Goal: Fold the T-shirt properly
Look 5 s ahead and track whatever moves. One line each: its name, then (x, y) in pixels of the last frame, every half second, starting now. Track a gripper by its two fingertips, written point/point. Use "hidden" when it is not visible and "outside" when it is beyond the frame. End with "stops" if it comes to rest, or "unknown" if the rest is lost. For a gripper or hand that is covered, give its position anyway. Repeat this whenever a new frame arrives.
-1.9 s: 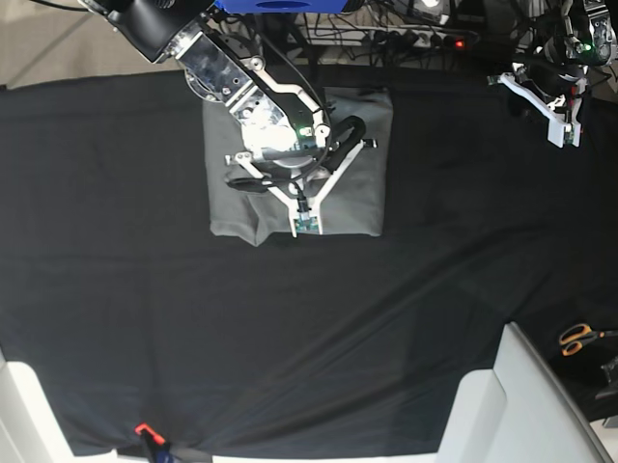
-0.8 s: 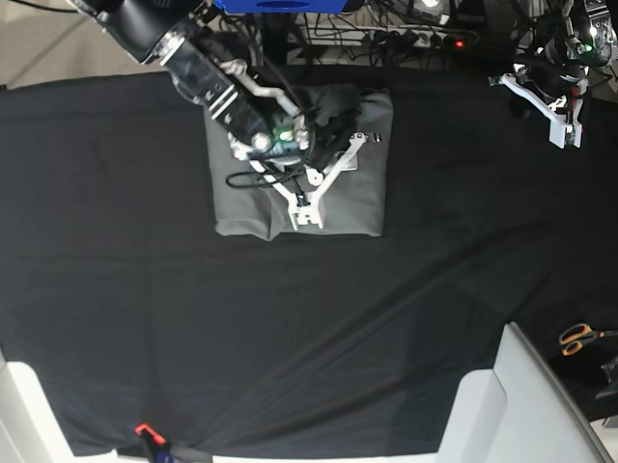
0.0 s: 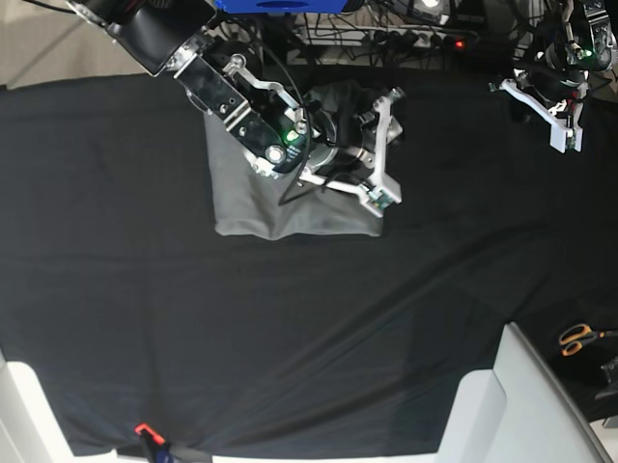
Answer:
grey T-shirt: (299, 161) (299, 161) (299, 161) (299, 161) (299, 161) (298, 162) (307, 152) (324, 153) (325, 173) (302, 189) (293, 192)
robot's left gripper: (515, 119)/(515, 119) (515, 120)/(515, 120) (491, 125)/(491, 125) (460, 144)/(442, 144) (427, 145)/(388, 138) (380, 161)/(336, 151) (336, 153)/(331, 152) (380, 154)/(376, 150) (360, 217)/(358, 211) (311, 222)/(311, 215) (286, 230)/(288, 223)
robot's right gripper: (400, 141)/(374, 161) (368, 191)/(337, 210) (300, 129)/(300, 129) (256, 166)/(256, 167) (198, 173)/(198, 173) (196, 172)/(196, 172) (196, 167)/(196, 167) (175, 170)/(175, 170) (178, 175)/(178, 175) (185, 171)/(184, 171) (184, 173)/(184, 173)

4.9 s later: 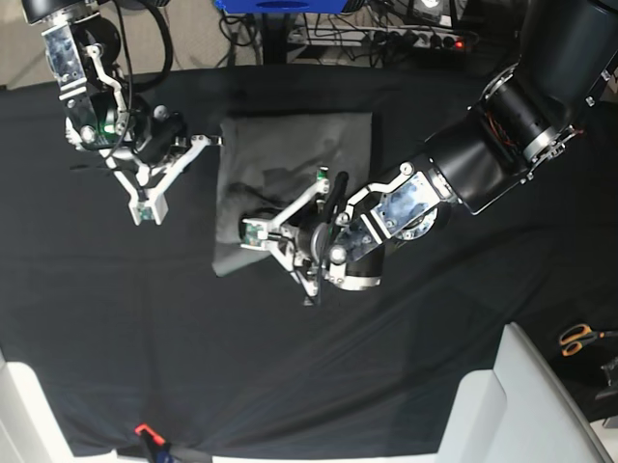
grey T-shirt: (293, 192) (293, 192) (287, 200) stops
robot's left gripper: (290, 231)/(290, 224) (289, 229)/(290, 222) (274, 274)/(282, 227) (284, 389)/(274, 320) (302, 176)/(302, 176) (312, 127)/(312, 127) (324, 99)/(324, 99) (329, 88)/(329, 88) (330, 88)/(330, 88) (329, 84)/(329, 84) (329, 69)/(329, 69)
robot's right gripper: (185, 172)/(184, 172) (184, 174)/(184, 174) (185, 170)/(184, 170) (187, 161)/(186, 161) (246, 153)/(245, 153) (256, 222)/(256, 223) (235, 239)/(235, 239) (214, 254)/(214, 255) (204, 274)/(204, 274) (312, 251)/(311, 251) (334, 253)/(334, 253)

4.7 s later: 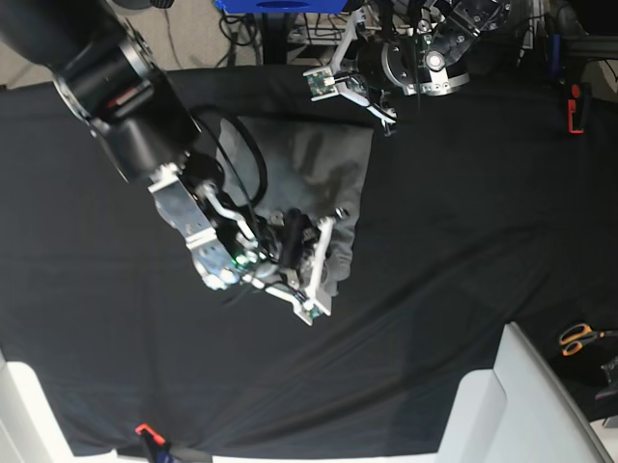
robot's left gripper: (329, 71)/(329, 71) (329, 69)/(329, 69) (353, 80)/(353, 80) (344, 80)/(344, 80) (349, 150)/(349, 150) (352, 142)/(352, 142) (388, 164)/(388, 164) (451, 58)/(451, 58) outside outside (368, 18)/(368, 18)
robot's right gripper: (326, 256)/(326, 256) (333, 261)/(332, 261) (311, 274)/(311, 274) (278, 307)/(277, 307) (270, 205)/(269, 206) (261, 176)/(260, 176) (254, 194)/(253, 194) (191, 127)/(190, 127) (139, 89)/(138, 88) (124, 19)/(123, 18) (162, 13)/(161, 13)

